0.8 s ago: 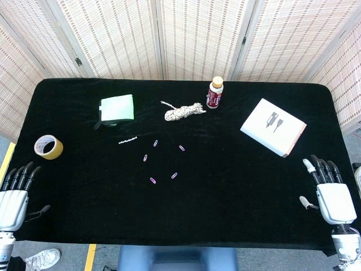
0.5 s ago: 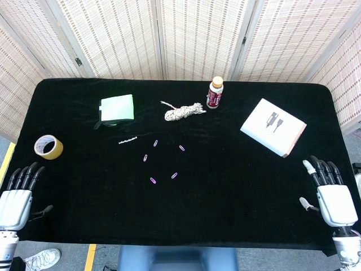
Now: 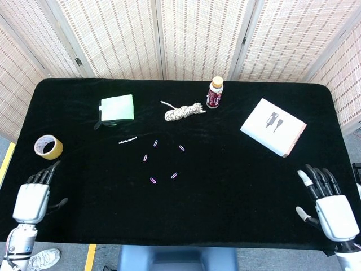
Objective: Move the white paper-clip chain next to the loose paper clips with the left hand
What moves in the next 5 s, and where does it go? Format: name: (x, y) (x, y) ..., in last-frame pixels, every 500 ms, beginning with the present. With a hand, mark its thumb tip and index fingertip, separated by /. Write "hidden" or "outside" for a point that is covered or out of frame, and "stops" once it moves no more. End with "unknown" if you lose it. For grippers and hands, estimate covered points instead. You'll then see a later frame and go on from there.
white paper-clip chain: (128, 140) (128, 140) (128, 140) (128, 140) (128, 140) (128, 140) (127, 139) (124, 137) (126, 137) (126, 154) (135, 164)
left hand: (67, 199)/(59, 161) (106, 177)/(102, 161) (115, 162)/(112, 148) (123, 151)/(120, 139) (126, 147)/(124, 138) (125, 145)/(123, 138) (123, 144)/(121, 139) (121, 143)/(119, 139) (123, 143)/(121, 139) (123, 160)/(121, 156) (132, 170)/(130, 165)
right hand: (297, 207)/(299, 171) (293, 213)/(296, 179) (297, 208)/(301, 173) (302, 204)/(307, 168) (306, 201)/(314, 164) (308, 199)/(316, 162) (309, 198)/(317, 161) (308, 199)/(316, 162) (306, 202)/(313, 165) (303, 207)/(309, 170) (306, 211)/(313, 174)

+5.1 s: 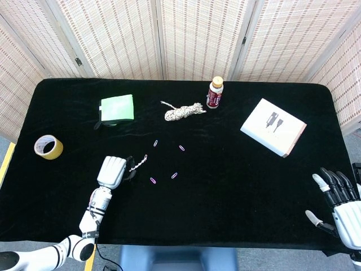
white paper-clip chain: (138, 165) (143, 163) (143, 162) (141, 163) (143, 177) (146, 185) (148, 184) (147, 182) (141, 179) (130, 173) (124, 176)
pink paper clip: (146, 158) (146, 158) (146, 159) (145, 161) (149, 173) (152, 180) (153, 181) (152, 179) (145, 177) (135, 171) (129, 174)
purple paper clip: (153, 181) (153, 181) (153, 181) (153, 181) (153, 181) (153, 181) (153, 180) (150, 180) (144, 177) (133, 172) (127, 175)
left hand: (135, 171)/(133, 167) (140, 169)/(138, 164) (140, 168)/(138, 163) (138, 168)/(136, 164) (140, 183)/(139, 178) (143, 190)/(141, 186) (145, 190)/(144, 185) (144, 188)/(143, 183) (138, 185)/(136, 180) (128, 180)/(125, 175) (121, 182)/(118, 172)
right hand: (306, 211)/(314, 174) (314, 212)/(325, 175) (315, 212)/(327, 176) (314, 213)/(325, 176) (312, 220)/(321, 184) (313, 224)/(323, 189) (322, 224)/(336, 189) (326, 224)/(343, 189) (324, 223)/(342, 188) (323, 222)/(339, 187) (317, 220)/(330, 185)

